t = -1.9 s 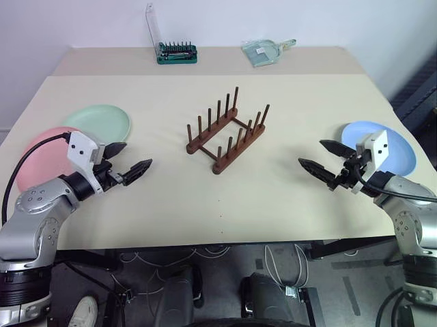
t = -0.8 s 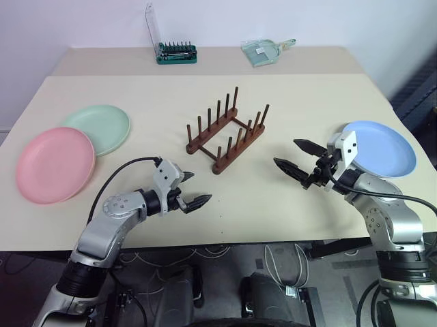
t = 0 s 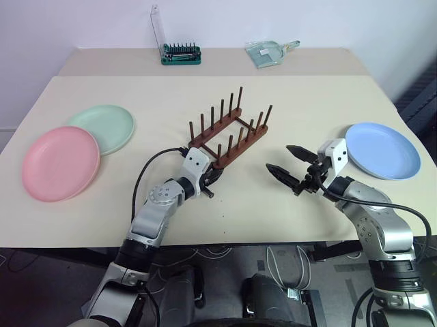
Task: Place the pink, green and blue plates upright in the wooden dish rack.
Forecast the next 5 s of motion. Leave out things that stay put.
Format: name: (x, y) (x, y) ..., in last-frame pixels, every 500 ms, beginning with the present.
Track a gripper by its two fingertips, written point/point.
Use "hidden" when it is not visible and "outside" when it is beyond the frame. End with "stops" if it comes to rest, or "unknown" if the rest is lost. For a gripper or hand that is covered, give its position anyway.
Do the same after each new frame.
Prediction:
wooden dish rack: (229, 131) (239, 140) (251, 150) (258, 155) (258, 149) (256, 138) (256, 136) stops
pink plate: (61, 163) (60, 164) (57, 166) (58, 165) (59, 164) (58, 165) (58, 165) (56, 166) (54, 166) (59, 161) (72, 148)
left gripper: (220, 166)/(223, 170) (217, 167)/(224, 175) (216, 165)/(221, 181) (213, 181)/(216, 190) (219, 179)/(220, 181) (220, 163)/(222, 165) (218, 157)/(220, 159) (168, 135)/(184, 149) (55, 168)/(71, 164) (15, 176)/(28, 168) (29, 165)/(34, 162)
right gripper: (286, 146)/(266, 165) (291, 160)/(271, 179) (295, 172)/(275, 190) (293, 181)/(285, 189) (290, 174)/(288, 176) (287, 161)/(285, 163) (287, 159)/(285, 161) (283, 165)/(281, 167) (270, 163)/(268, 165) (262, 166)/(261, 168) (260, 169)/(259, 171)

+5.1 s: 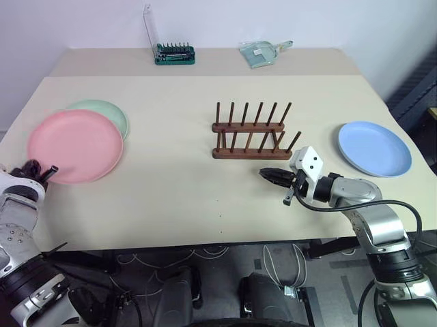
pink plate: (75, 146) (119, 86) (188, 77) (208, 79) (214, 73) (275, 43) (300, 70) (298, 72) (300, 87) (301, 98) (296, 112)
left gripper: (31, 162)/(36, 161) (68, 89)/(72, 88) (139, 67)/(144, 66) (160, 66)/(168, 65) (143, 67)/(168, 69) (122, 84)/(154, 94) (178, 154)/(194, 178) (180, 157)/(195, 181) (182, 158)/(197, 183) (182, 160)/(197, 184) (166, 155)/(183, 174)
right gripper: (260, 170)/(259, 172) (228, 132)/(223, 152) (209, 109)/(205, 135) (199, 119)/(201, 129) (210, 113)/(210, 119) (264, 73)/(255, 80) (298, 82)/(294, 83) (300, 79)/(297, 80) (303, 89)/(300, 89) (311, 90)/(306, 90) (310, 84)/(298, 89)

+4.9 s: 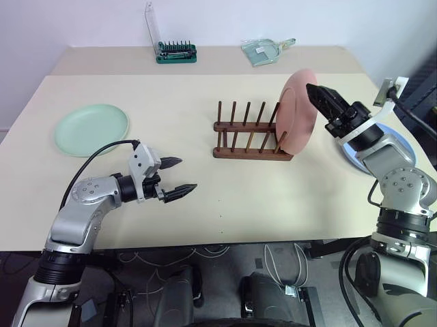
green plate: (91, 130) (87, 132) (90, 130) (102, 129) (139, 79) (193, 59) (204, 60) (206, 66) (217, 43) (249, 52) (262, 69)
left gripper: (182, 160)/(198, 185) (100, 132)/(123, 134) (63, 136)/(83, 132) (65, 140)/(74, 139) (92, 76)/(97, 75) (142, 48)/(147, 47) (156, 46)/(160, 46) (139, 41)/(170, 32) (97, 51)/(133, 48) (157, 125)/(180, 143) (178, 147)/(197, 169)
right gripper: (318, 86)/(307, 84) (279, 77)/(262, 107) (244, 90)/(228, 131) (232, 105)/(218, 144) (227, 100)/(214, 139) (218, 86)/(210, 125) (209, 103)/(210, 118) (208, 109)/(211, 117) (218, 84)/(212, 90) (248, 74)/(243, 76) (261, 78)/(257, 79)

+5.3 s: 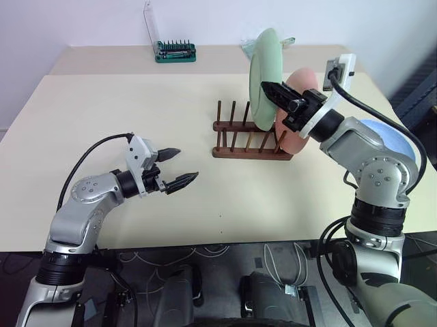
green plate: (266, 80) (266, 95) (265, 109) stops
blue plate: (378, 148) (378, 149) (378, 149) (380, 149) (381, 149) (384, 148) (394, 94) (343, 9) (246, 17) (233, 56) (228, 79)
left gripper: (181, 151)/(199, 172) (180, 151)/(198, 173) (180, 150)/(198, 173) (186, 149)/(203, 173) (200, 150)/(213, 177) (202, 154)/(214, 181) (199, 155)/(212, 182) (194, 154)/(208, 179) (185, 151)/(201, 174) (181, 148)/(197, 172) (181, 148)/(197, 172)
right gripper: (265, 82)/(261, 83) (268, 84)/(261, 85) (274, 78)/(259, 79) (319, 70)/(293, 84) (359, 127)/(336, 143) (362, 161)/(350, 168) (366, 110)/(360, 115) (324, 24)/(314, 29) (246, 15)/(237, 17) (232, 51)/(227, 51) (228, 72)/(224, 72)

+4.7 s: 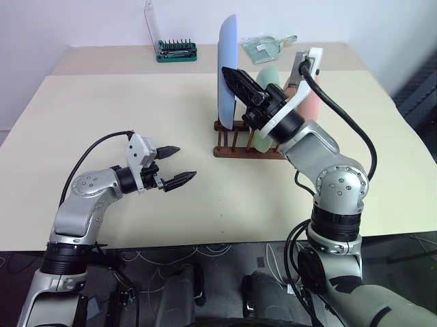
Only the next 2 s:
blue plate: (227, 72) (229, 84) (229, 108) (229, 108) (234, 106)
left gripper: (180, 148)/(197, 172) (181, 148)/(197, 172) (181, 148)/(197, 172) (182, 148)/(198, 172) (165, 146)/(182, 167)
right gripper: (227, 67)/(222, 67) (229, 75)/(225, 76) (227, 75)/(215, 74) (242, 64)/(221, 60) (352, 73)/(318, 100)

